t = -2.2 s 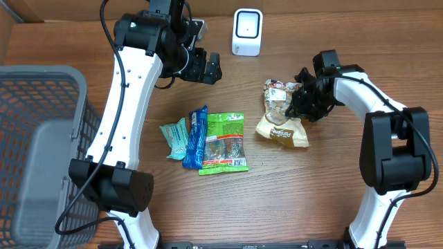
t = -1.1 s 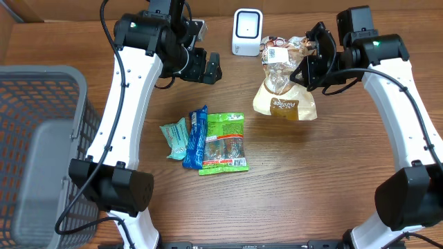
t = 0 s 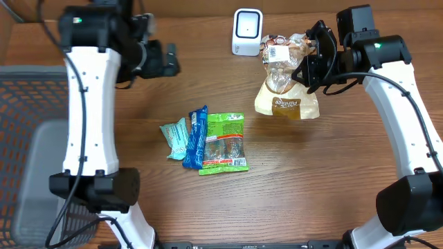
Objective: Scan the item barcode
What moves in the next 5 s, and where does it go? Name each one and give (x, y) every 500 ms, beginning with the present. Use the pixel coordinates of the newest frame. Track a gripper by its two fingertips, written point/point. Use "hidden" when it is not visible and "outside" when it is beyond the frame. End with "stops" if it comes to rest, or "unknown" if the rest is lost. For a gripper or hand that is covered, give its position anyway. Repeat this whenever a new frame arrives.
beige and brown snack pouch: (287, 78) (282, 69) (289, 24) (287, 6) (277, 9) (273, 8) (275, 4) (280, 6) (282, 17) (284, 54) (308, 85)
robot's left gripper: (139, 76)/(176, 70) (127, 72)/(165, 63) stops
robot's right gripper: (295, 77)/(298, 77) (292, 65)/(295, 65) (292, 6)/(296, 5) (287, 5)/(290, 3) (276, 7)/(278, 4) (270, 11)/(271, 9) (274, 4)/(275, 2) (275, 5)/(277, 3) (276, 16)/(277, 14) (293, 36)/(296, 34) (310, 104)/(312, 103)

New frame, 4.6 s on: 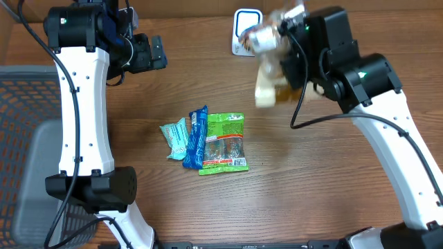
beige and brown snack pouch: (284, 62) (314, 91) (354, 107) (378, 112) (381, 113) stops
green snack bag: (224, 143) (224, 143) (224, 143) (224, 143) (224, 143) (232, 139) (245, 132) (250, 130) (245, 132) (245, 132) (241, 109)
blue snack bar wrapper: (196, 138) (196, 138) (196, 138) (196, 138) (196, 138) (198, 139) (202, 141) stops
robot's right gripper: (290, 59)/(293, 58) (322, 106)/(325, 106) (366, 109)/(368, 110) (372, 111)/(385, 126) (290, 104)/(310, 111) (235, 149)/(256, 141) (257, 140)/(279, 132) (253, 127)/(275, 123) (247, 129)/(265, 126) (256, 131)/(256, 131) (246, 109)/(247, 109)

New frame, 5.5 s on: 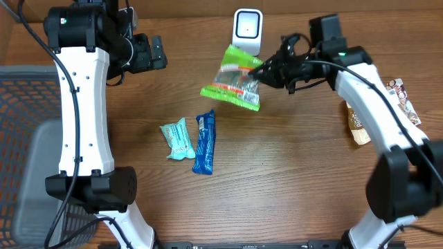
green snack bag: (235, 80) (244, 54) (257, 60) (267, 79) (273, 114) (275, 116) (278, 118) stops
robot's right gripper: (250, 75)/(250, 76) (265, 49)/(265, 49) (274, 47)/(274, 47) (280, 81)/(280, 81) (268, 112)/(288, 114) (272, 83)/(302, 72) (266, 93)/(289, 80) (273, 92)/(280, 88) (303, 107)/(303, 107) (286, 86)/(315, 86) (283, 116)/(301, 106)

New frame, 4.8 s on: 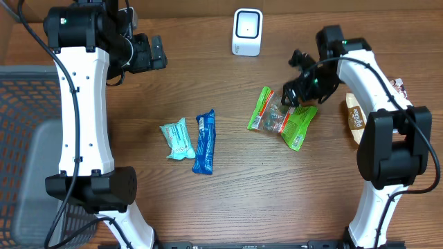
green snack bag: (281, 118) (281, 120) (281, 122) (281, 123) (275, 125) (264, 124) (263, 118) (267, 121) (265, 123) (264, 125) (267, 113)
robot's right gripper: (283, 105)/(305, 96) (286, 112)/(294, 111) (292, 121)/(304, 125) (281, 114)/(307, 112) (276, 125)/(290, 124) (275, 128)/(275, 128) (278, 116)/(279, 116) (265, 104)/(288, 105) (261, 109)/(277, 108) (264, 119)/(265, 119) (269, 92)/(269, 92)

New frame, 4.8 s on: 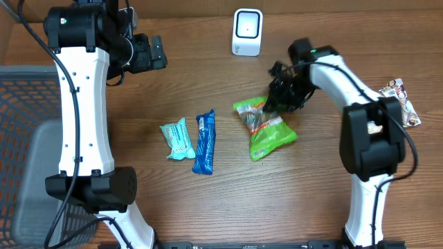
green snack bag: (265, 127) (270, 91) (269, 82) (281, 39) (281, 23) (277, 18) (276, 15) (278, 16) (278, 14) (264, 36) (278, 71)
robot's right gripper: (266, 109)/(266, 109) (269, 76)/(269, 76) (271, 67)/(271, 67) (273, 22)/(273, 22) (278, 12)/(278, 12) (273, 14)/(273, 14) (277, 9)/(277, 8) (271, 13)/(271, 13) (272, 6)/(272, 6) (257, 26)/(257, 26) (267, 68)/(267, 68)

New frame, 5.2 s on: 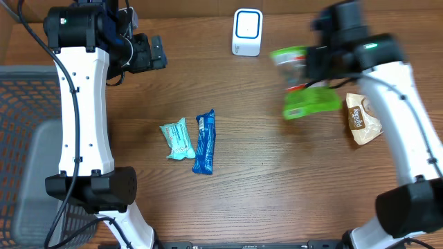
green snack bag: (305, 83) (386, 104) (383, 112) stops
blue snack bar wrapper: (205, 142) (205, 142) (205, 142) (205, 142) (205, 142) (205, 142) (211, 141) (221, 139) (231, 137) (235, 136) (236, 137)
robot's right gripper: (316, 65)/(316, 65) (399, 87)/(403, 92) (384, 62)/(407, 88) (298, 65)/(328, 78) (218, 123)/(241, 126) (210, 143)/(220, 144) (207, 142)/(216, 143) (231, 139)/(236, 139) (240, 123)/(259, 118) (236, 130)/(252, 125) (239, 144)/(248, 142)

